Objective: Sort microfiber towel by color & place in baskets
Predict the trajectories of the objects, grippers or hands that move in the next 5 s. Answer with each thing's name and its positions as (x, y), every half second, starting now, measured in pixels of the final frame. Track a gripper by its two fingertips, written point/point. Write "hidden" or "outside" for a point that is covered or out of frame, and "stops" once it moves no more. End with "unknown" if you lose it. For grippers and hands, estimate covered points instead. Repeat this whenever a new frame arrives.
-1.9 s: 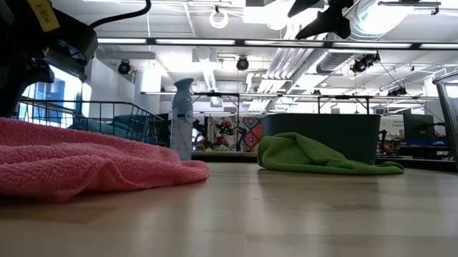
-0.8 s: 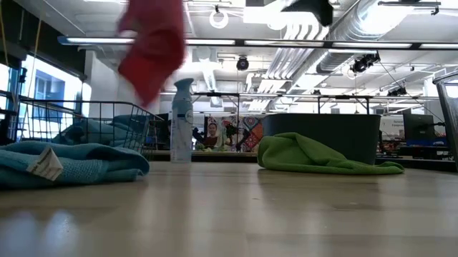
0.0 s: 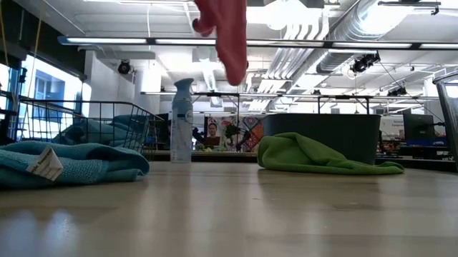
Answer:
pink microfiber towel: (225, 18) (256, 14) (220, 11) (242, 9) (276, 11) (369, 18) (402, 15) hidden hidden hidden hidden
robot's left gripper: outside outside outside outside outside (201, 13)/(207, 5) (205, 20)/(212, 11) (205, 20)/(212, 11) (206, 20)/(212, 11) (209, 15)/(215, 7) (209, 16)/(215, 7)
robot's right gripper: outside outside outside outside outside (339, 11)/(339, 11) outside outside outside outside outside

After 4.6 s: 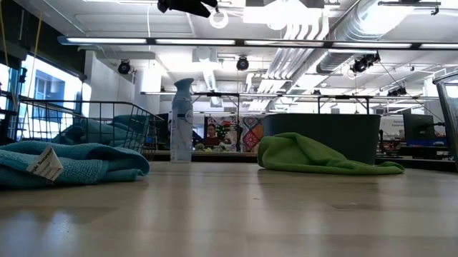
silver metal mesh basket: (451, 114) (451, 114) (451, 114) (451, 114) (451, 114) (451, 114) (454, 104) (455, 100) stops
robot's left gripper: (209, 16)/(215, 7) (209, 16)/(215, 7) (209, 17)/(215, 9) (209, 17)/(215, 9) (210, 16)/(216, 7) (210, 16)/(216, 7) (210, 16)/(215, 7) (210, 16)/(215, 7) (210, 16)/(215, 7) outside outside
robot's right gripper: outside outside outside outside outside outside outside outside outside (447, 27)/outside outside/(284, 16)

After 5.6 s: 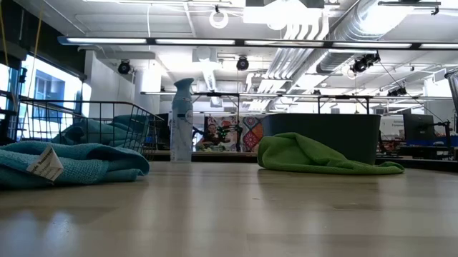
green microfiber towel: (315, 157) (315, 157) (315, 157) (315, 157) (315, 157) (317, 158) (331, 150) (352, 136) (339, 103) (247, 38) (212, 3)
robot's right gripper: outside (284, 7)/(283, 28) (322, 59)/(328, 80) (299, 111)/(313, 115) (299, 147)/(317, 144) (298, 169)/(317, 163) (320, 176)/(321, 175) (346, 146)/(346, 146) (344, 106)/(344, 106) (249, 28)/(249, 28) outside

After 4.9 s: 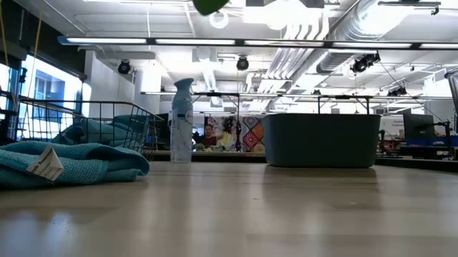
green microfiber towel: (210, 3) (221, 4) (245, 10) (311, 28) (319, 39) (306, 73) hidden hidden hidden hidden hidden
robot's right gripper: outside outside outside (312, 12)/(312, 12) (318, 26)/(318, 26) (306, 84)/(306, 84) (322, 131)/(322, 131) (318, 147)/(318, 147) (323, 159)/(323, 159) (322, 163)/(325, 163) (315, 143)/(330, 146)

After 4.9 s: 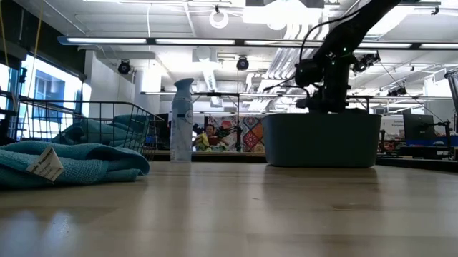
blue microfiber towel with tag: (66, 165) (66, 165) (66, 165) (66, 165) (66, 165) (66, 165) (66, 165) (66, 165) (66, 165) (67, 165) (73, 157)
robot's left gripper: outside outside outside outside outside outside outside outside (47, 99)/(27, 88) (49, 146)/(20, 144) (65, 174)/(45, 182)
robot's right gripper: (315, 147)/(329, 149) (316, 118)/(331, 122) (296, 47)/(304, 59) outside outside outside outside outside outside outside outside

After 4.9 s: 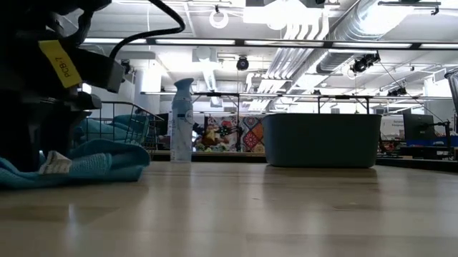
blue microfiber towel with tag: (70, 166) (85, 122) (100, 78) (114, 34) (147, 25) (179, 15) (199, 9) (170, 21) (141, 32) (116, 55) (109, 88)
robot's left gripper: (65, 171)/(43, 179) (49, 159)/(48, 159) (96, 33)/(96, 33) outside outside outside outside outside outside (126, 25)/(126, 25) (130, 62)/(130, 62)

